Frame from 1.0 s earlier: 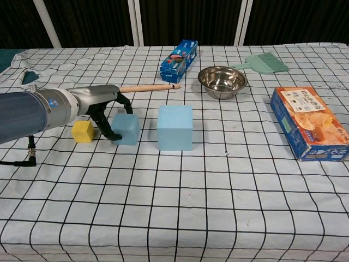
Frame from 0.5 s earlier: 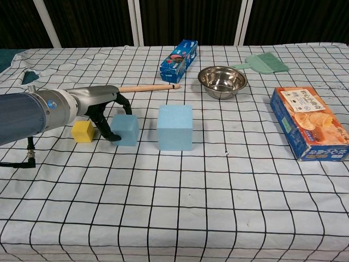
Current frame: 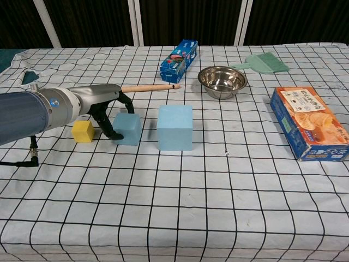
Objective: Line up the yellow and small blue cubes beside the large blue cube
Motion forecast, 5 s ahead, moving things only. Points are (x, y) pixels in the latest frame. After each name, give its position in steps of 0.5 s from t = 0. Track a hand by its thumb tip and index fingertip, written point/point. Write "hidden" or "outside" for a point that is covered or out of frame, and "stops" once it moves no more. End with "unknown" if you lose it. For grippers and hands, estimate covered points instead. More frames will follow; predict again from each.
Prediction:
small blue cube: (127, 129) (137, 125) (148, 129) (149, 129) (149, 131) stops
yellow cube: (83, 132) (83, 132) (83, 132) (83, 132) (83, 132) (83, 132) (83, 132) (83, 132) (83, 132) (85, 130) (94, 123)
robot hand: (122, 137)/(132, 113) (133, 133)/(141, 109) (144, 136)/(153, 113) (145, 136)/(154, 113) (145, 142)/(157, 109) (126, 139)/(142, 101) (66, 137)/(85, 105) (57, 136)/(73, 114) (78, 136)/(89, 120) (80, 133)/(89, 119) (90, 127)/(99, 112)

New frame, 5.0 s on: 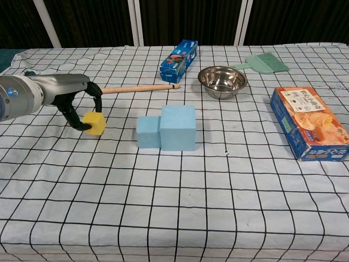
small blue cube: (149, 132) (149, 132) (149, 132) (150, 132) (150, 132) (150, 132) (150, 132) (150, 132) (154, 132) (158, 133) (159, 133)
yellow cube: (94, 123) (117, 130) (126, 133) (129, 133) (130, 134) (130, 135) (130, 135) (130, 135) (134, 135) (138, 136) (139, 136)
large blue cube: (178, 128) (178, 128) (178, 128) (179, 128) (179, 128) (179, 128) (179, 128) (179, 128) (182, 128) (188, 128) (189, 128)
robot hand: (90, 127)/(99, 112) (113, 134)/(122, 119) (123, 136)/(130, 122) (127, 137)/(134, 122) (127, 138)/(134, 120) (121, 140)/(131, 113) (83, 153)/(101, 126) (95, 161)/(115, 132) (106, 166)/(125, 135) (109, 165)/(128, 134) (66, 133)/(85, 87)

